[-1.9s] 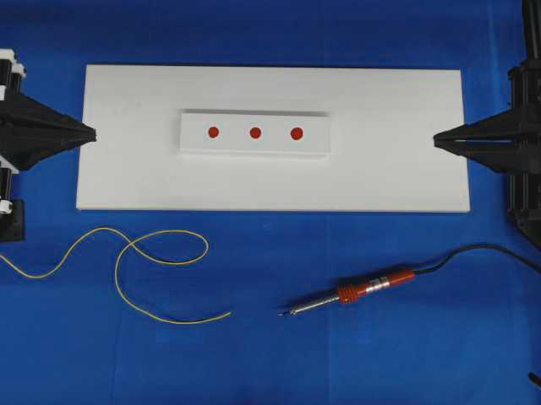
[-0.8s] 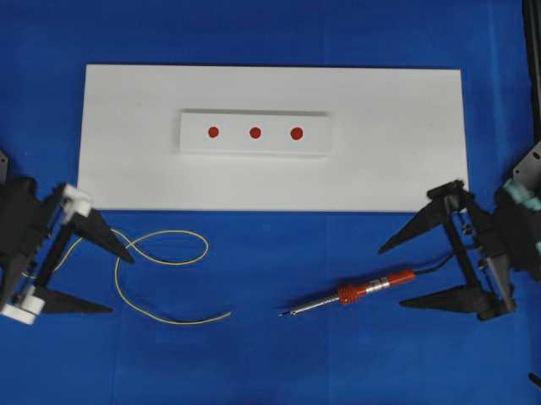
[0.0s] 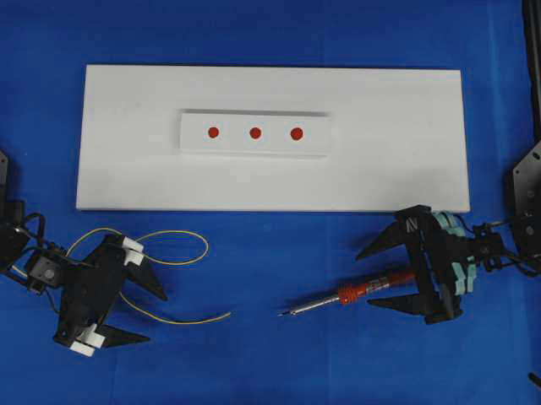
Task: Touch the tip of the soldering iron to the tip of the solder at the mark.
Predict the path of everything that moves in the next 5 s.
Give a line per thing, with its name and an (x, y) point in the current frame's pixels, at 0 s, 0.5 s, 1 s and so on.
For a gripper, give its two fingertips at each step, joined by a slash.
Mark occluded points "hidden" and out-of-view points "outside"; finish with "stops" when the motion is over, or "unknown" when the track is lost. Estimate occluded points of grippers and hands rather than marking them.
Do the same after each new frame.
red-handled soldering iron: (357, 291) (357, 291) (354, 289) (353, 291) (353, 262) (353, 208) (353, 155) (354, 132) (353, 130) (351, 130) (339, 130)
yellow solder wire: (127, 267) (127, 267) (127, 265) (125, 264) (123, 252) (123, 231) (123, 210) (123, 199) stops
robot's left gripper: (164, 296)/(141, 343) (168, 301)/(149, 341) (163, 317)/(161, 322) (157, 317)/(155, 322) (135, 311)/(133, 317) (146, 274)/(145, 279) (166, 183)/(166, 188) (168, 161)/(168, 166) (164, 163)/(164, 168) stops
robot's right gripper: (374, 304)/(363, 254) (367, 306)/(359, 268) (366, 290)/(364, 284) (360, 294)/(359, 287) (373, 295)/(372, 287) (367, 258)/(366, 250) (359, 163)/(360, 156) (362, 139)/(363, 132) (361, 139)/(363, 132) (357, 139)/(359, 132) (349, 139)/(351, 132)

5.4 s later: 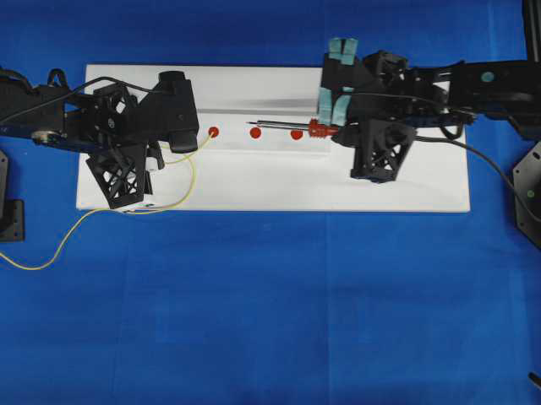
red-handled soldering iron: (328, 129) (303, 129) (291, 130) stops
robot's right gripper: (334, 138)/(335, 131) (309, 137)/(311, 131) (294, 138)/(295, 131) stops

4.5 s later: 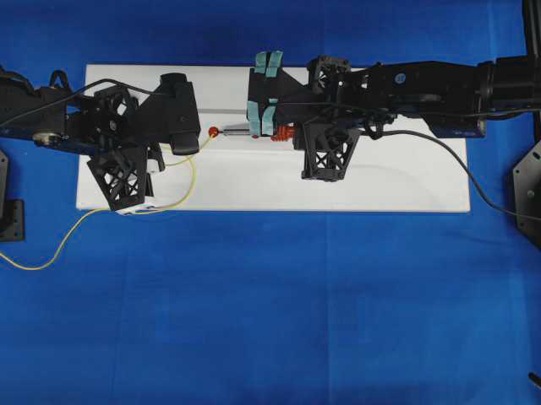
red-handled soldering iron: (291, 132) (291, 132) (291, 132) (308, 131) (348, 128) (354, 127) (354, 129) (352, 132) (342, 133) (332, 133) (332, 133)
yellow solder wire: (121, 196) (121, 196) (114, 193) (110, 192) (110, 192) (119, 190) (131, 189) stops
robot's left gripper: (166, 165)/(166, 170) (166, 165)/(166, 170) (143, 157)/(144, 162) (130, 157)/(131, 162) (129, 157)/(130, 162) (164, 158)/(165, 163) (208, 161)/(209, 166) (214, 162)/(214, 166) (212, 166)/(213, 170) stops
robot's right gripper: (294, 140)/(296, 133) (294, 140)/(296, 133) (294, 140)/(296, 133) (302, 135)/(304, 128) (360, 137)/(362, 130) (361, 136)/(363, 129) (361, 138)/(363, 131) (362, 140)/(364, 133) (351, 142)/(353, 135) (338, 143)/(340, 136) (338, 142)/(340, 135)

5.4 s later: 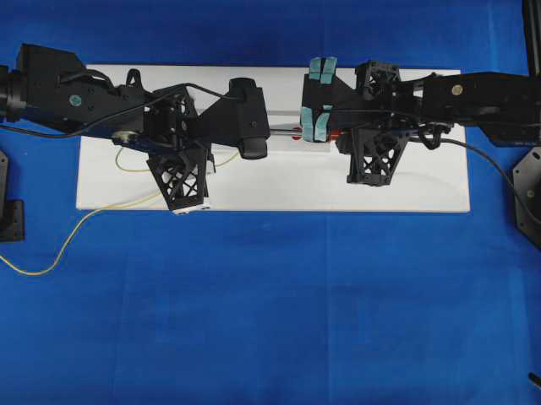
red-handled soldering iron: (332, 133) (332, 133) (332, 133) (332, 133) (332, 133) (332, 133) (332, 133) (332, 133) (352, 132) (372, 130) (392, 129)
yellow solder wire: (135, 190) (135, 190) (135, 190) (135, 190) (135, 190) (133, 189) (130, 189) (119, 189) (127, 189) (134, 189) (142, 189)
robot's left gripper: (212, 167)/(213, 171) (212, 167)/(213, 171) (212, 167)/(213, 172) (212, 167)/(213, 171) (212, 167)/(213, 172) (212, 167)/(213, 171) (201, 160)/(202, 165) (175, 156)/(176, 161) (175, 157)/(175, 162) (179, 157)/(179, 162) (232, 163)/(233, 168)
robot's right gripper: (338, 142)/(340, 135) (338, 142)/(340, 135) (338, 142)/(340, 135) (338, 142)/(340, 135) (338, 142)/(340, 135) (338, 142)/(340, 135) (338, 142)/(340, 135) (338, 142)/(339, 135) (381, 136)/(383, 129) (401, 139)/(403, 132) (401, 138)/(402, 131)

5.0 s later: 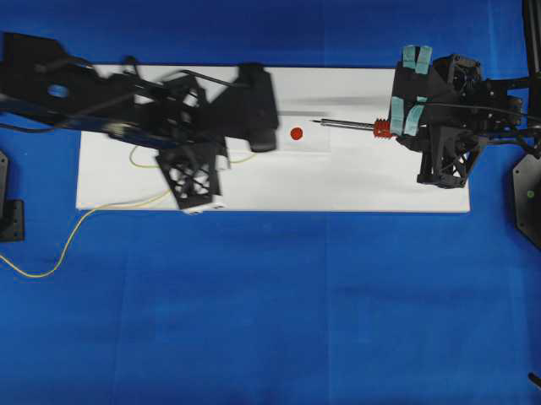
red-handled soldering iron: (392, 129) (387, 133) (381, 137) (376, 140) (373, 141) stops
yellow solder wire: (142, 189) (147, 190) (151, 190) (154, 191) (155, 192) (155, 192) (155, 192) (155, 192) (155, 192) (155, 192) (145, 188)
robot's left gripper: (232, 163)/(233, 168) (256, 169)/(256, 174) (255, 167)/(256, 171) (257, 166)/(258, 171) (258, 166)/(259, 171) (257, 167)/(258, 171) (257, 167)/(258, 171) (257, 167)/(258, 171) (257, 167)/(258, 172) (257, 167)/(258, 171) (240, 155)/(241, 160)
robot's right gripper: (401, 138)/(402, 131) (399, 140)/(401, 133) (392, 144)/(394, 138) (383, 150)/(385, 143) stops

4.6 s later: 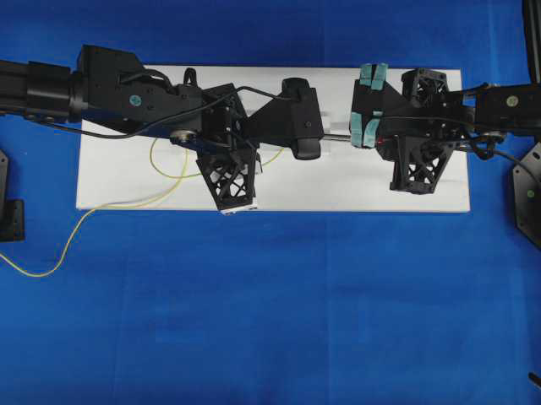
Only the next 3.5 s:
red-handled soldering iron: (370, 140) (370, 140) (380, 137) (376, 192) (373, 247) (365, 285) (349, 299) (340, 307)
yellow solder wire: (155, 192) (143, 187) (139, 186) (135, 217) (131, 248) (129, 266) stops
robot's left gripper: (257, 167)/(258, 171) (233, 153)/(234, 158) (222, 151)/(223, 156) (218, 152)/(219, 158) (205, 241)/(205, 247) (173, 341)/(171, 346) (168, 330)/(166, 335) (170, 305)/(156, 353)
robot's right gripper: (380, 149)/(382, 142) (380, 149)/(382, 142) (388, 145)/(390, 138) (420, 140)/(422, 133) (399, 222)/(398, 214) (369, 302)/(367, 295) (355, 309)/(353, 303) (357, 333)/(347, 280)

